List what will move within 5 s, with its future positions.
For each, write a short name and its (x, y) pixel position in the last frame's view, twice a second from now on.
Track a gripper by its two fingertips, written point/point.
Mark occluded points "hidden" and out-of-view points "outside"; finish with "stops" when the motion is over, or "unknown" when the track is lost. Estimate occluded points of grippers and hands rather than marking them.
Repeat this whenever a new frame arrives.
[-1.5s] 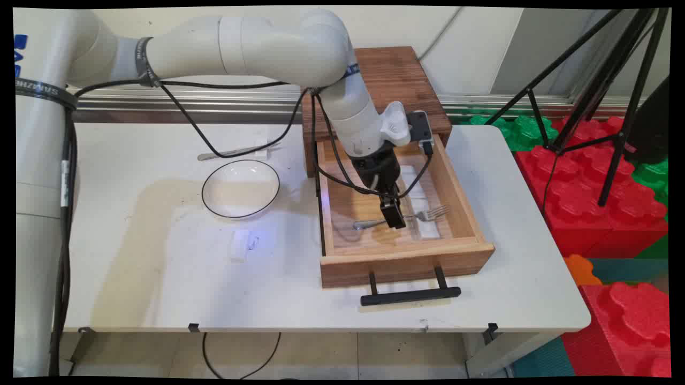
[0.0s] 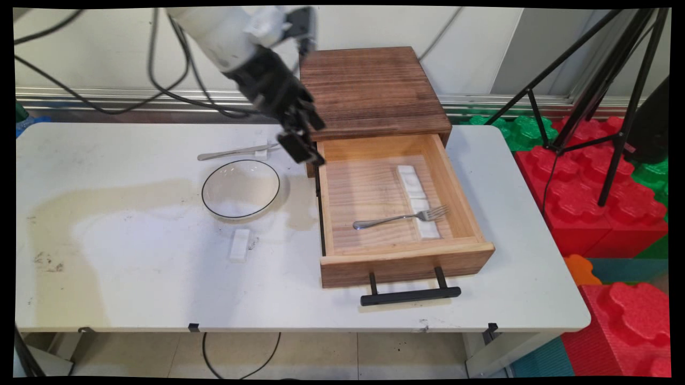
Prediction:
silver table knife: (239, 151) (239, 151) (239, 151) (239, 151) (239, 151) (239, 151) (239, 151) (239, 151) (238, 148) (232, 134) (243, 118)
black robot gripper: (319, 164)/(322, 127) (269, 142)/(270, 108) (231, 122)/(230, 90) (222, 117)/(220, 87) (221, 128)/(220, 101) (227, 140)/(226, 116) (235, 151)/(234, 129) (243, 157)/(241, 143) (244, 153)/(243, 146) (240, 138)/(239, 131) (250, 122)/(249, 116)

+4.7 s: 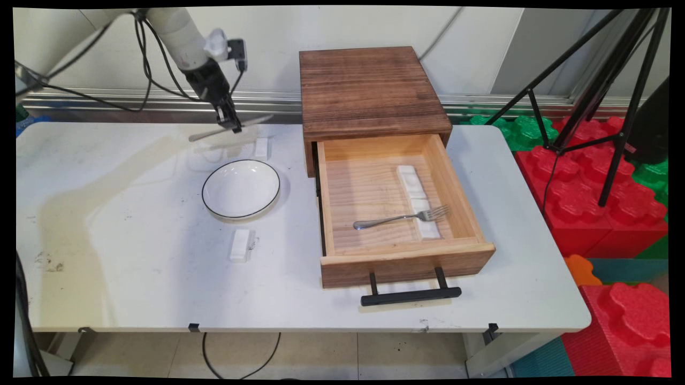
silver table knife: (230, 128) (249, 113) (268, 98) (289, 86) (330, 107) (371, 128) (395, 147) (399, 159) (395, 168) (390, 177) (385, 186)
black robot gripper: (238, 132)/(237, 125) (256, 118)/(256, 111) (274, 104)/(274, 97) (294, 92)/(295, 85) (335, 113)/(336, 106) (377, 134)/(377, 127) (400, 152)/(399, 144) (405, 164)/(404, 157) (401, 173)/(400, 166) (395, 182)/(394, 175) (392, 191)/(389, 180)

